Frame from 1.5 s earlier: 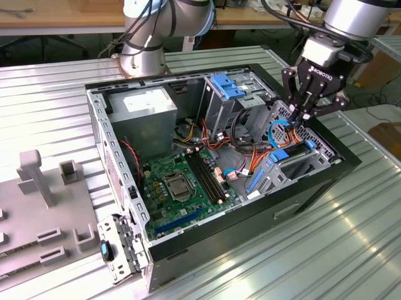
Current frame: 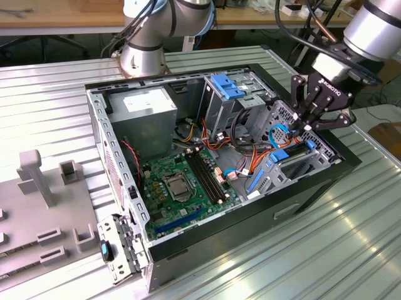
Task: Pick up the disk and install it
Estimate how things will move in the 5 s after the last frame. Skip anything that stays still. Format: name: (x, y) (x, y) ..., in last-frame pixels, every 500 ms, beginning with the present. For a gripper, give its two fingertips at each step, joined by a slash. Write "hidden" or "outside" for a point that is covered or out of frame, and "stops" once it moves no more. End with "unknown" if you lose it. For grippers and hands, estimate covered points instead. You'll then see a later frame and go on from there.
gripper: (295, 129)/(298, 132) (294, 131)/(297, 134) (295, 131)/(297, 134) (299, 135)/(301, 138) (300, 136)/(302, 138) (300, 137)/(302, 140) stops

